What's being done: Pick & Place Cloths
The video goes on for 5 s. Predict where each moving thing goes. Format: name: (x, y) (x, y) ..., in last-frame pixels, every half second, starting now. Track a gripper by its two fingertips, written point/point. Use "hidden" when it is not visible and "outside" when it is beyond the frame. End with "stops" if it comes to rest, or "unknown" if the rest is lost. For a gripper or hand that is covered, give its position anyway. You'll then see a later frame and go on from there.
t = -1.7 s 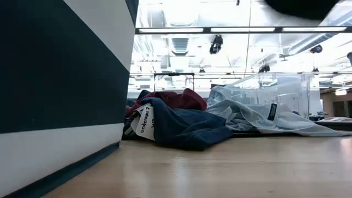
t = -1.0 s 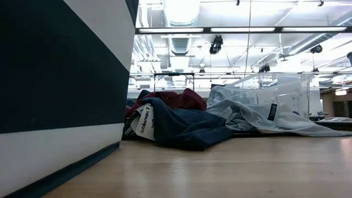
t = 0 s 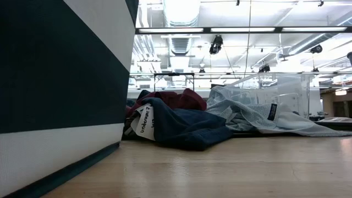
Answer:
navy blue underwear: (177, 124) (177, 124) (177, 124) (177, 124) (177, 124) (177, 124) (177, 125) (178, 127) (182, 127) (198, 89) (245, 29)
robot's right gripper: outside outside outside (243, 11)/(240, 20) (214, 51)/(218, 57) (198, 78)/(205, 82) (165, 97)/(175, 96) (158, 130)/(166, 123) (173, 128)/(173, 128) (193, 69)/(194, 69) outside

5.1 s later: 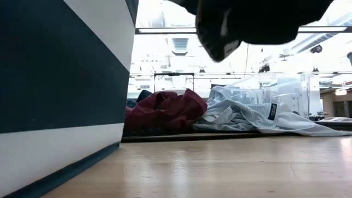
navy blue underwear: (256, 16) (280, 14) (315, 8) (330, 6) hidden hidden hidden hidden hidden hidden hidden
robot's right gripper: outside outside outside outside outside outside outside outside outside (329, 1)/(313, 17) (241, 26)/(241, 25)

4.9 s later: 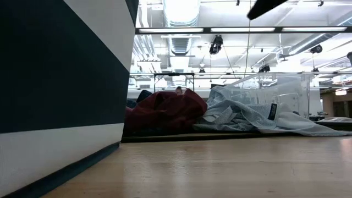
maroon garment: (166, 112) (166, 112) (166, 112) (167, 110) (169, 104) (172, 98) (189, 86) (227, 46) (219, 16) hidden hidden
robot's right gripper: (251, 18)/(249, 20) (213, 66)/(217, 58) (196, 90)/(201, 82) (188, 94)/(194, 90) (190, 106)/(195, 103) (197, 103)/(197, 103) (204, 43)/(204, 43) outside outside outside outside

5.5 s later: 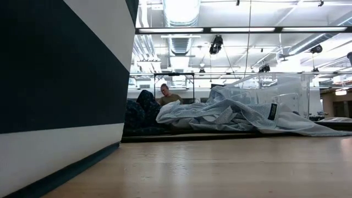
robot's right gripper: outside outside outside outside outside outside outside outside (258, 12)/(254, 14) (234, 37)/(235, 35) (208, 25)/(207, 32)

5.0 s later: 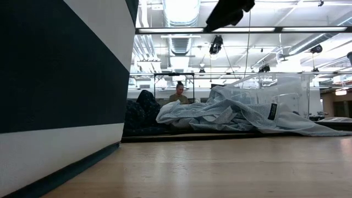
light blue patterned shirt: (242, 115) (242, 115) (242, 115) (242, 115) (242, 115) (242, 115) (242, 115) (241, 117) (238, 117) (206, 89) (185, 63)
robot's left gripper: (89, 51)/(88, 51) (89, 51)/(88, 51) (89, 51)/(88, 51) (89, 51)/(88, 51) (89, 51)/(88, 51) (89, 51)/(88, 51) (89, 52)/(88, 51) (89, 52)/(88, 51) (89, 51)/(88, 51) (85, 19)/(84, 18) (95, 17)/(92, 9)
robot's right gripper: (208, 25)/(207, 32) (229, 37)/(227, 43) (226, 44)/(223, 49) (211, 19)/(209, 24) (204, 9)/(204, 12) (209, 48)/(209, 52) (206, 99)/(209, 96) (209, 126)/(213, 120) (205, 123)/(205, 123) (195, 54)/(195, 54) outside

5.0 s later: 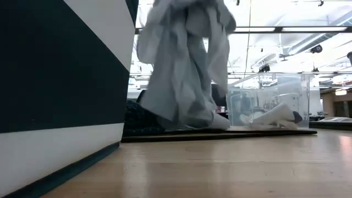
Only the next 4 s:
light blue patterned shirt: (185, 63) (175, 62) (169, 61) (173, 60) (173, 58) (169, 55) (156, 43) (143, 29) hidden
robot's left gripper: (95, 17)/(92, 9) (119, 24)/(119, 9) (146, 9)/outside outside outside outside outside outside outside
robot's right gripper: outside outside outside outside outside outside outside outside/(191, 3) (201, 46)/(200, 48)

